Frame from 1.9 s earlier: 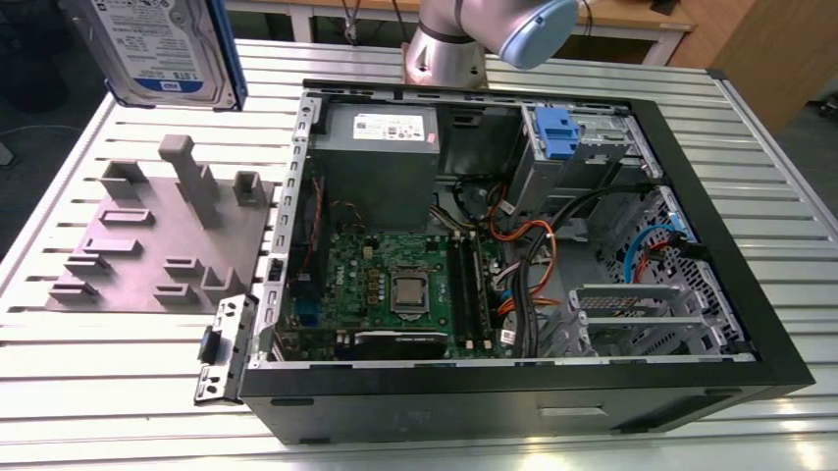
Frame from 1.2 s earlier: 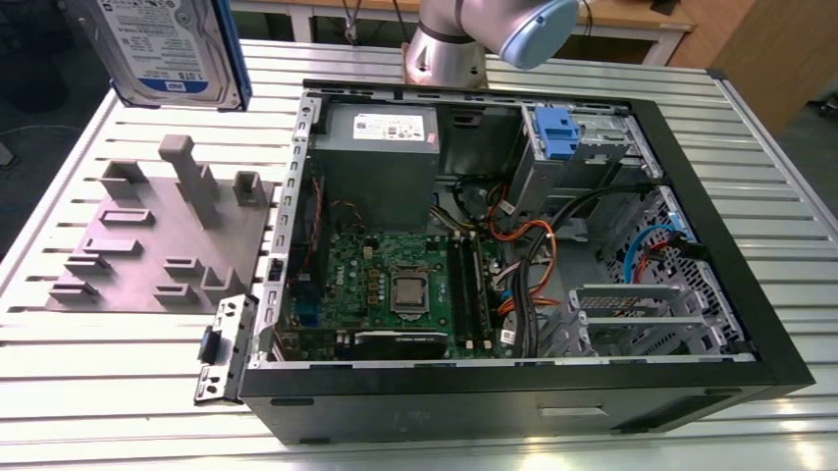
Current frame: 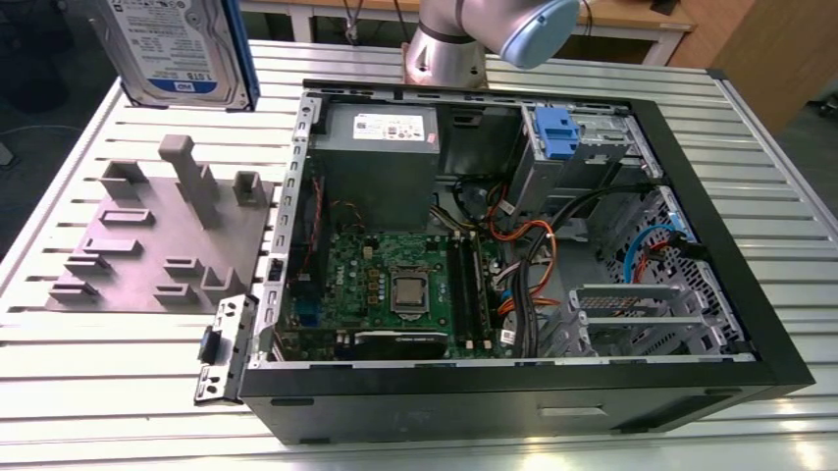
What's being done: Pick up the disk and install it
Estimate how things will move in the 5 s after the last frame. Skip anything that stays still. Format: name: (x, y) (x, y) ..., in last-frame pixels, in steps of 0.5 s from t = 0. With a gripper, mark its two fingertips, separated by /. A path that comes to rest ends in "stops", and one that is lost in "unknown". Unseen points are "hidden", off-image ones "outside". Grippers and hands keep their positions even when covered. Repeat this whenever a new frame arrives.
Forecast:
hard disk in blue caddy: (173, 26) (178, 27) (182, 27) (187, 27) (193, 27) (199, 27) (203, 27) (208, 28) (212, 29) stops

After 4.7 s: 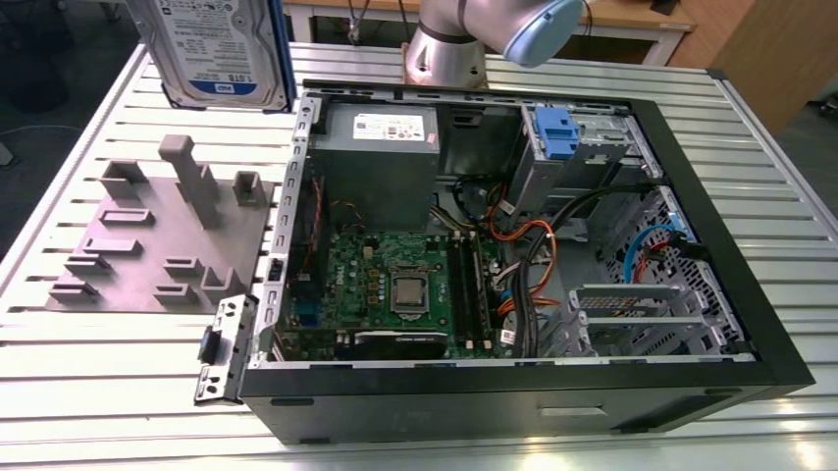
hard disk in blue caddy: (213, 29) (216, 29) (219, 29) (223, 29) (227, 29) (230, 29) (234, 29) (237, 29) (239, 29) stops

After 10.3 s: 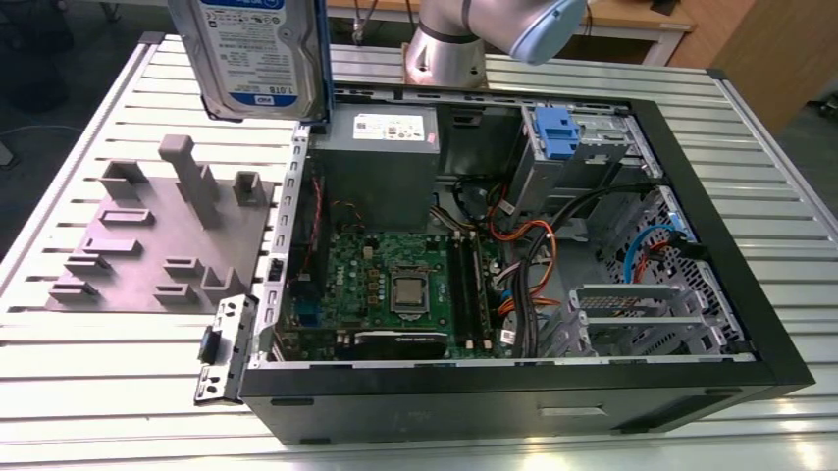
hard disk in blue caddy: (254, 38) (265, 39) (267, 39) (267, 42) (266, 46) (265, 50) (269, 51) (278, 51) (280, 52) stops
gripper: outside outside outside outside outside outside/(209, 0) outside/(213, 2) outside/(226, 3) outside/(234, 3) stops

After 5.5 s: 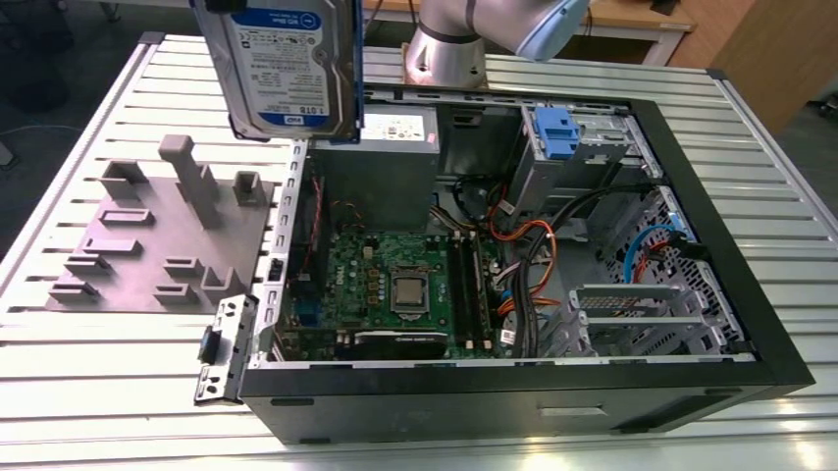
hard disk in blue caddy: (285, 56) (288, 57) (290, 58) (291, 58) (290, 60) (289, 62) (289, 65) (296, 67) (317, 68) (338, 69) (359, 70)
gripper: outside/(232, 8) outside/(236, 10) outside/(238, 10) outside/(239, 10) outside/(239, 10) outside/(239, 11) outside/(237, 15) (246, 2)/(237, 23) (268, 5)/(260, 26) (298, 8)/(291, 29) (319, 10)/(314, 31)

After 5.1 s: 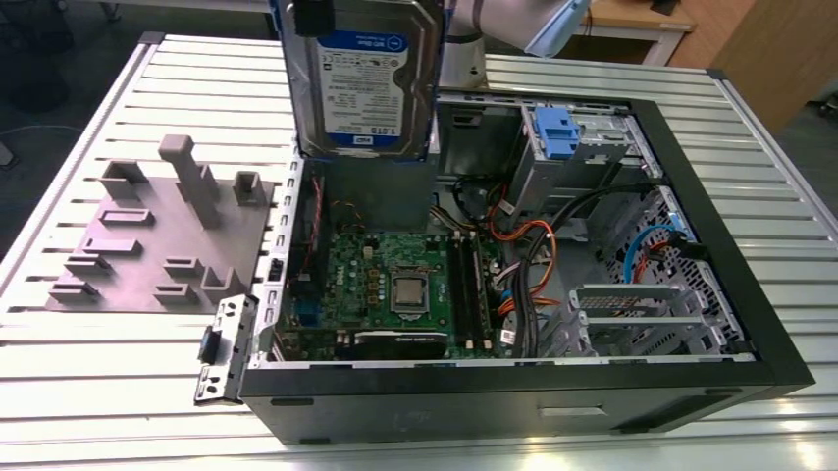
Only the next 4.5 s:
hard disk in blue caddy: (363, 71) (384, 72) (405, 72) (421, 72) (431, 73) (432, 76) (432, 79) (433, 83) (435, 88) (436, 93)
gripper: (323, 10)/(319, 31) (344, 12)/(341, 33) (368, 14)/(366, 35) (390, 15)/(389, 36) (396, 16)/(395, 37) (398, 16)/(397, 37) (398, 18)/(397, 39) (398, 22)/(397, 44) (398, 30)/(397, 53) (398, 33)/(397, 56)

